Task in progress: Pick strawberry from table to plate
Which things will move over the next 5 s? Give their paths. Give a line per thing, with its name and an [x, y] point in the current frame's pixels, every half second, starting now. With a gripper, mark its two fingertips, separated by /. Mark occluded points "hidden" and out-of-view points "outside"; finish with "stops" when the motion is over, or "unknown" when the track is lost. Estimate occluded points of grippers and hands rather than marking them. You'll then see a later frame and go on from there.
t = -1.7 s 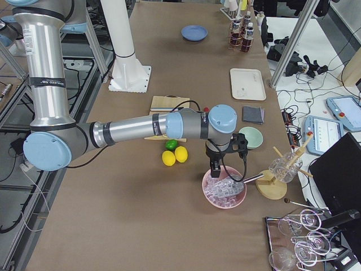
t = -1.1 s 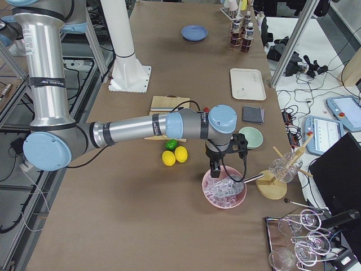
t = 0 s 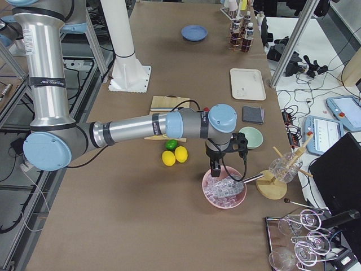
robot's left gripper: outside outside outside outside outside outside/[207, 1] [211, 3]/[208, 8] [206, 17]/[204, 21] [202, 23]/[200, 26] [200, 28]/[200, 28] [200, 29]/[200, 30]
robot's right gripper: [212, 154]/[214, 174] [212, 153]/[214, 173] [212, 152]/[214, 172] [212, 152]/[215, 172] [213, 150]/[215, 170] [214, 142]/[218, 161] [217, 133]/[221, 151] [219, 127]/[222, 144] [220, 124]/[223, 140] stops

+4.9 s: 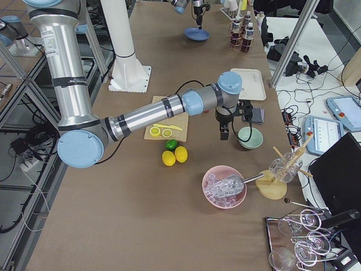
blue plate: [197, 34] [196, 35] [196, 36] [196, 36] [195, 36] [196, 37] [201, 39] [200, 46] [193, 59] [188, 69] [186, 76]
robot's left gripper: [200, 29]/[200, 29] [199, 30]/[199, 30] [201, 28]/[199, 30] [201, 29]/[199, 31] [199, 31]/[198, 32] [198, 33]/[198, 33] [201, 33]/[201, 33] [205, 37]/[205, 37] [197, 51]/[197, 51] [188, 65]/[188, 65] [186, 68]/[186, 69]
robot's right gripper: [221, 123]/[223, 139] [222, 121]/[223, 137] [222, 121]/[223, 137] [222, 121]/[223, 137] [222, 121]/[223, 137] [222, 121]/[224, 138] [223, 114]/[225, 130] [221, 103]/[222, 116] [215, 99]/[216, 111] [207, 100]/[208, 111] [207, 103]/[207, 113]

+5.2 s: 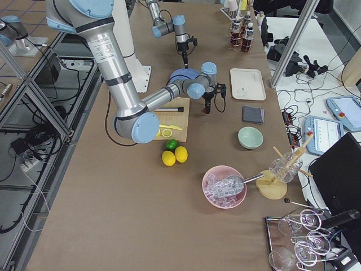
red strawberry: [206, 110] [206, 109] [206, 107] [203, 93] [200, 80] [187, 80] [185, 80] stops
robot's left gripper: [186, 68]/[187, 69] [188, 63]/[189, 67] [197, 57]/[197, 61] [211, 41]/[210, 45] [215, 32]/[214, 36] [216, 27]/[215, 31] [215, 23]/[213, 27] [214, 22]/[212, 27] [214, 22]/[212, 27] [213, 19]/[211, 24] [211, 0]/[209, 6]
robot's right gripper: [207, 103]/[207, 114] [207, 105]/[207, 114] [207, 105]/[207, 109] [210, 87]/[210, 91] [200, 79]/[200, 82] [187, 79]/[187, 82] [183, 79]/[183, 82] [184, 78]/[184, 81] [184, 75]/[184, 82] [189, 68]/[188, 77] [201, 92]/[205, 103]

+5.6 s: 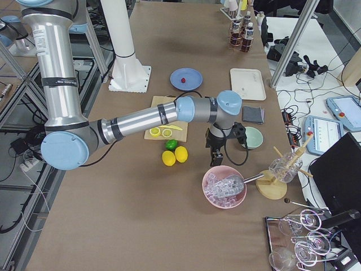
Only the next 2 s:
robot's right gripper: [208, 148]/[212, 165] [204, 161]/[207, 181] [203, 162]/[206, 182] stops

